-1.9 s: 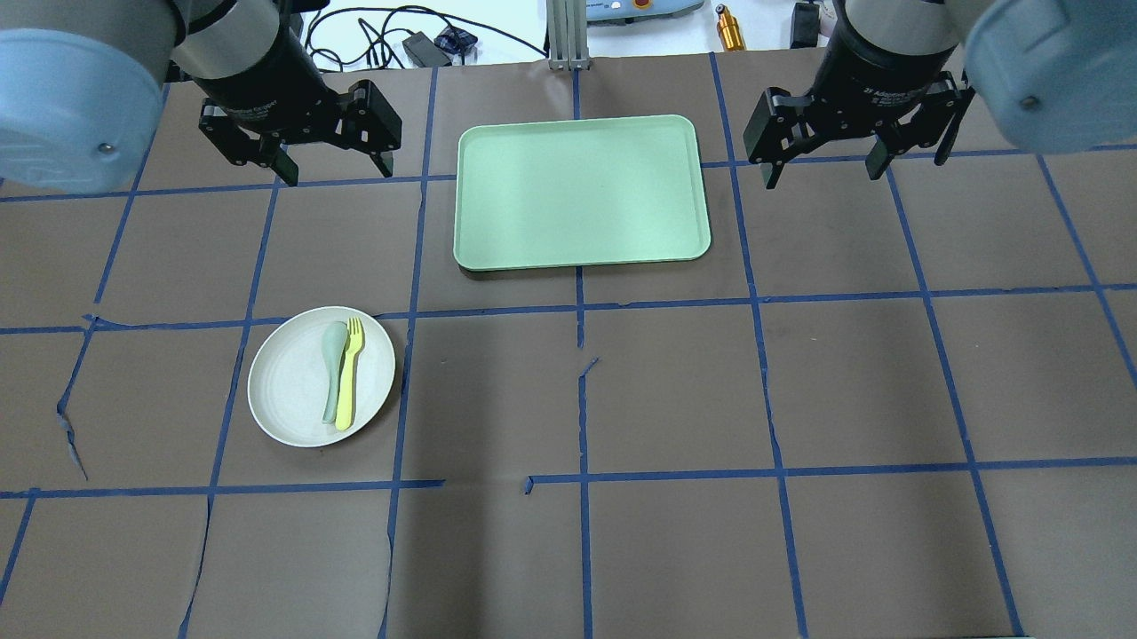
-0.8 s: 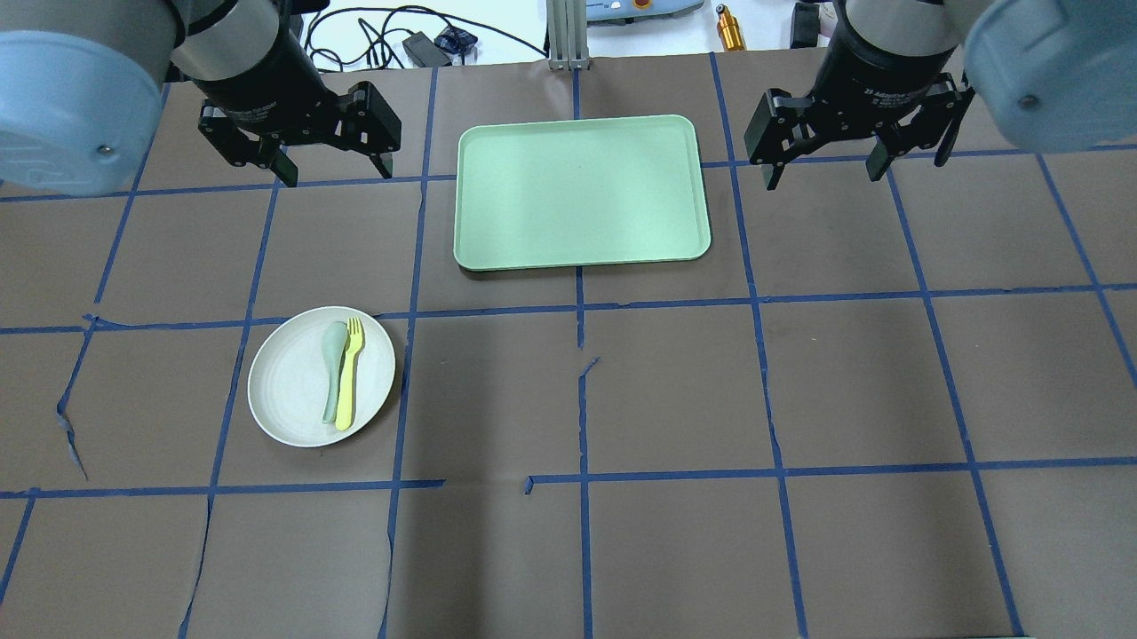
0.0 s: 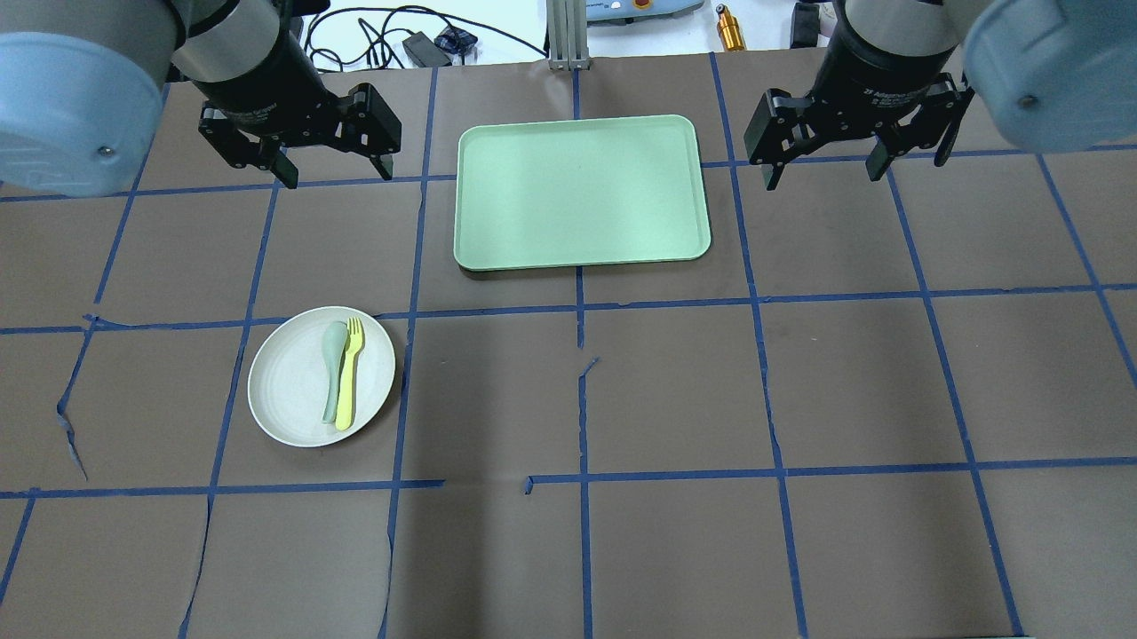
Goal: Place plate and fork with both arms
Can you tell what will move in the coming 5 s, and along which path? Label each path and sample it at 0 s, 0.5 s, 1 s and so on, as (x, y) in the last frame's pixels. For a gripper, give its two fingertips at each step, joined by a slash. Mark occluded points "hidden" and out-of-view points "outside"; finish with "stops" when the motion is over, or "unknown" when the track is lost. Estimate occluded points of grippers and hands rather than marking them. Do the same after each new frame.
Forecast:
white round plate: (322, 376) (322, 376) (322, 376) (322, 376) (322, 376) (322, 376) (320, 376) (340, 323) (420, 223) (488, 201) (555, 180)
yellow plastic fork: (350, 375) (350, 375) (350, 375) (350, 375) (350, 375) (350, 375) (348, 375) (366, 321) (440, 223) (504, 202) (569, 181)
pale green spoon: (332, 367) (332, 367) (332, 367) (332, 367) (332, 367) (332, 367) (332, 367) (346, 322) (420, 225) (486, 206) (551, 187)
robot's left gripper: (298, 181)/(385, 171) (298, 180)/(385, 170) (296, 180)/(383, 170) (237, 240)/(315, 236) (204, 342)/(265, 341) (229, 376)/(270, 373) (252, 374)/(259, 373) (264, 325)/(267, 324) (356, 223)/(358, 223) (483, 167)/(485, 167) (518, 170)/(521, 169)

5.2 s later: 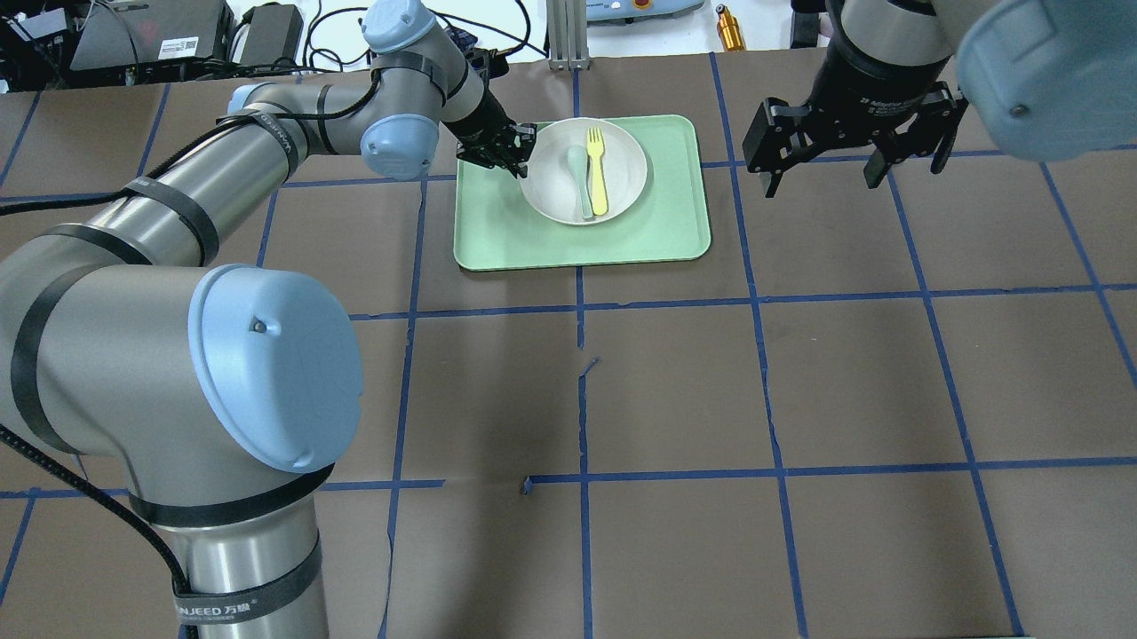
yellow plastic fork: (597, 172) (597, 172) (597, 172) (597, 172) (597, 172) (597, 172) (597, 172) (597, 172) (597, 172) (601, 172) (617, 158)
robot's left gripper: (506, 169)/(519, 167) (389, 158)/(441, 154) (312, 163)/(392, 164) (315, 211)/(403, 209) (316, 210)/(404, 208) (322, 217)/(408, 216) stops
robot's right gripper: (771, 188)/(865, 180) (771, 188)/(865, 181) (771, 188)/(865, 180) (766, 173)/(858, 164) (668, 130)/(742, 119) (604, 157)/(663, 148) (599, 179)/(635, 172) (591, 178)/(618, 175) (592, 182)/(618, 179) (595, 184)/(615, 181) (599, 166)/(611, 165)

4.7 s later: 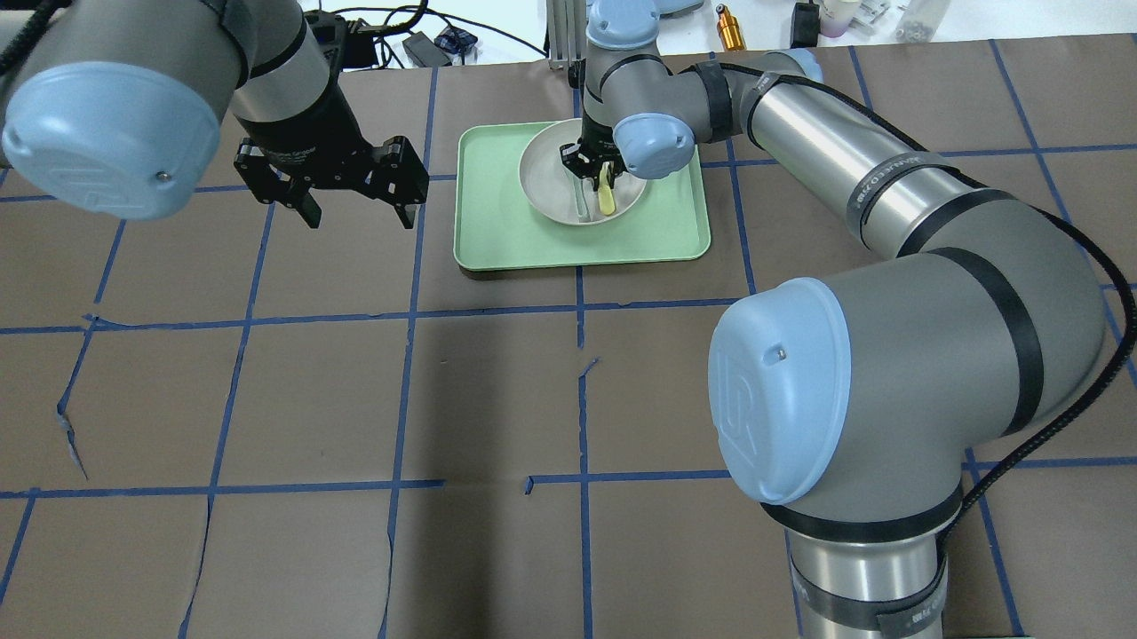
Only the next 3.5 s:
yellow plastic fork: (604, 172) (623, 150) (649, 156) (671, 175) stops
robot's right gripper: (599, 182)/(611, 181) (607, 154)/(620, 153) (659, 169)/(671, 169) (667, 184)/(679, 183) (671, 176)/(698, 173) (706, 157)/(779, 143) (757, 162)/(850, 147) (736, 174)/(829, 164)

